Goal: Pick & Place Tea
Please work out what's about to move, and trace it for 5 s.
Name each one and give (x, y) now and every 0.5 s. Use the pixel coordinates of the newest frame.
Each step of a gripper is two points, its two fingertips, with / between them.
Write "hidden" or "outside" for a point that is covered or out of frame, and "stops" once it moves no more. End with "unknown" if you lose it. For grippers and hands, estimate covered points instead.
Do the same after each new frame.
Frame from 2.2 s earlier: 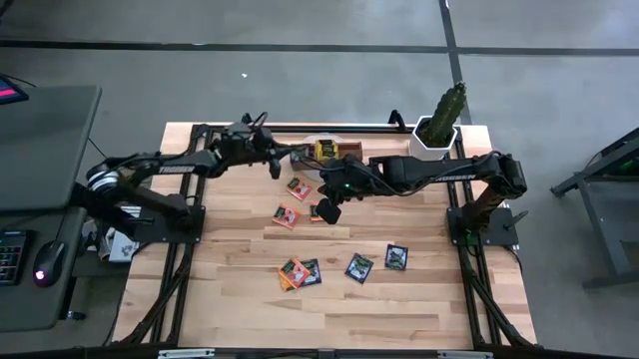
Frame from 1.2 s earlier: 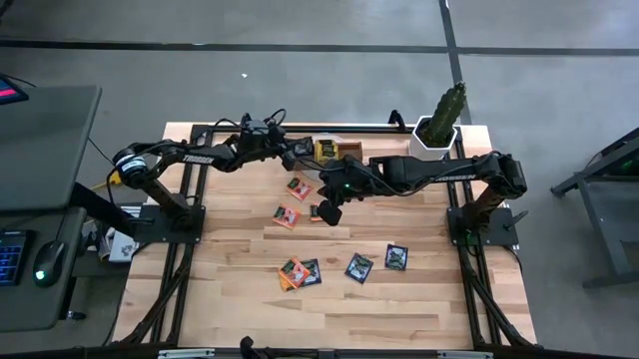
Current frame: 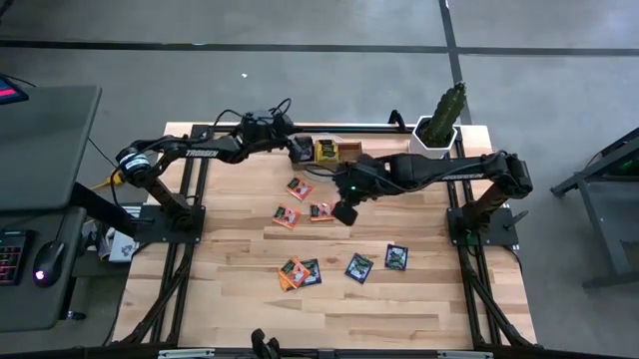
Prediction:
robot's left gripper: (305, 128)/(311, 137) (314, 158)/(316, 168) (327, 203)/(326, 215) (335, 229)/(335, 242) (342, 252)/(341, 264) (347, 258)/(346, 269) (347, 256)/(346, 268) (353, 263)/(354, 273) (350, 258)/(354, 265) stops
robot's right gripper: (339, 192)/(339, 192) (388, 196)/(388, 196) (381, 228)/(381, 228) (373, 258)/(373, 258) (359, 275)/(359, 275) stops

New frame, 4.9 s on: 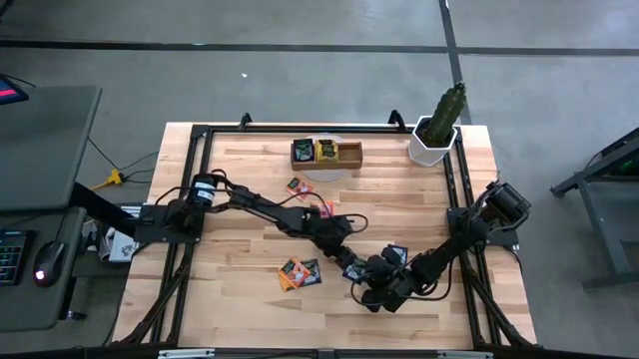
dark green tea packet: (356, 269) (357, 269) (357, 269) (360, 259) (359, 224) (343, 170) (323, 148) (305, 148) stops
robot's left gripper: (346, 258)/(352, 264) (358, 266)/(362, 271) (361, 261)/(361, 261) (361, 258)/(361, 258) (365, 221)/(365, 221) (344, 163)/(344, 163) (321, 142)/(321, 142) (302, 137)/(302, 137) (301, 140)/(301, 140) (303, 141)/(303, 141) (305, 139)/(307, 141)
robot's right gripper: (361, 277)/(361, 277) (360, 278)/(360, 278) (360, 280)/(360, 280) (360, 283)/(361, 281) (373, 271)/(376, 264) (374, 269)/(377, 262) (370, 254)/(374, 248) (360, 236)/(365, 231) (355, 231)/(360, 226) stops

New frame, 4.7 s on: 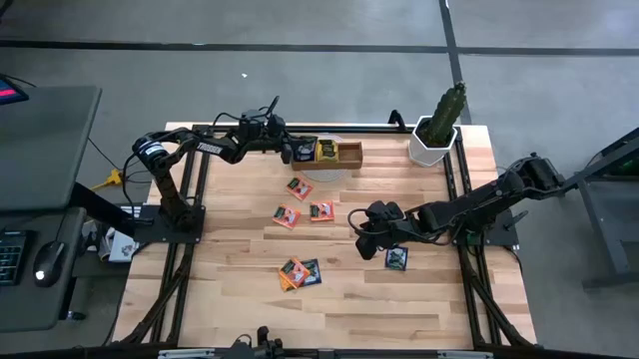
robot's left gripper: (306, 140)/(306, 140) (306, 140)/(308, 143) (301, 142)/(302, 145) (289, 185)/(290, 190) (278, 226)/(280, 230) (277, 255)/(279, 258) (290, 276)/(292, 281) (300, 287)/(303, 292) (300, 284)/(302, 288) (295, 281)/(298, 285) (295, 280)/(297, 285)
robot's right gripper: (355, 231)/(360, 226) (356, 231)/(360, 226) (354, 235)/(358, 229) (340, 245)/(342, 238) (329, 262)/(330, 256) (310, 269)/(310, 265) (307, 258)/(308, 254) (310, 254)/(311, 249) (313, 256)/(314, 251) (311, 256)/(312, 252) (308, 260)/(308, 257)

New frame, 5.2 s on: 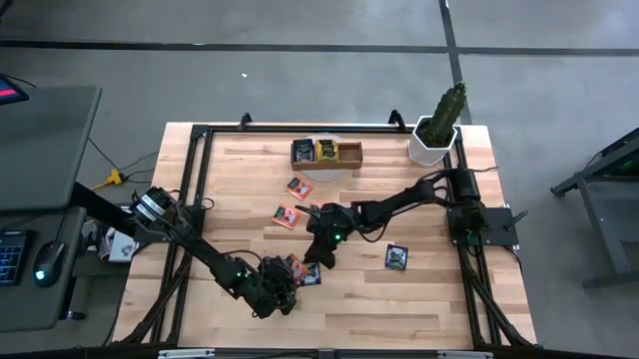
red tea packet: (294, 268) (294, 268) (294, 268) (294, 268) (294, 268) (294, 268) (294, 268) (294, 268) (296, 264) (299, 228) (342, 177)
robot's left gripper: (294, 280)/(297, 285) (295, 281)/(298, 285) (295, 281)/(298, 285) (295, 281)/(298, 285) (295, 281)/(298, 285) (295, 281)/(298, 285) (296, 281)/(299, 286) (296, 282)/(299, 286) (296, 280)/(299, 285) (277, 254)/(280, 259) (271, 242)/(274, 246)
robot's right gripper: (305, 261)/(305, 258) (295, 266)/(295, 262) (295, 262)/(295, 257) (295, 258)/(296, 254) (294, 266)/(294, 259) (290, 267)/(290, 259) (290, 265)/(290, 261) (289, 263)/(289, 263) (291, 257)/(291, 257) (296, 226)/(296, 226) (340, 172)/(340, 172)

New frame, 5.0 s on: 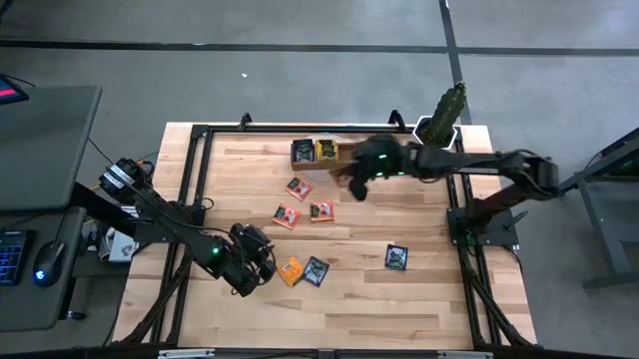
red tea packet: (342, 177) (343, 166) (344, 156) (345, 147) (349, 145) (350, 145) (348, 149) stops
robot's left gripper: (271, 242)/(274, 246) (283, 234)/(286, 238) (293, 239)/(294, 243) (293, 242)/(294, 246) (293, 244)/(294, 248) (293, 244)/(294, 248) (293, 244)/(294, 248) (293, 244)/(294, 249) (293, 244)/(294, 248) (293, 236)/(295, 240) (297, 222)/(299, 225)
robot's right gripper: (340, 172)/(340, 172) (360, 155)/(360, 155) (346, 146)/(346, 146) (347, 139)/(347, 139) (352, 139)/(352, 139) (351, 140)/(351, 140) (349, 143)/(349, 143) (348, 142)/(352, 139) (347, 134)/(354, 129) (334, 175)/(334, 174) (335, 200)/(335, 199)

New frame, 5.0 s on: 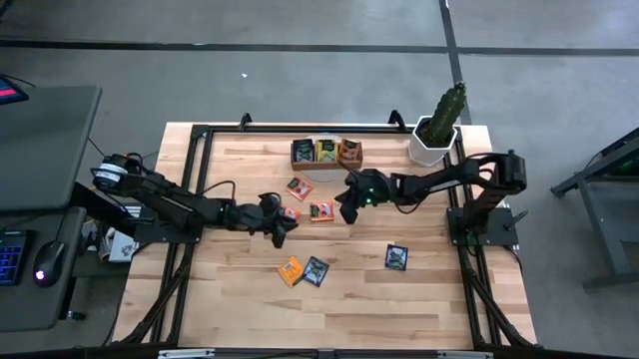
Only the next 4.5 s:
robot's right gripper: (335, 200)/(335, 199) (328, 206)/(328, 206) (332, 203)/(332, 203) (330, 205)/(330, 205) (329, 211)/(329, 211) (330, 214)/(330, 214) (328, 220)/(328, 220) (323, 219)/(323, 219) (318, 217)/(318, 217) (317, 217)/(317, 217)

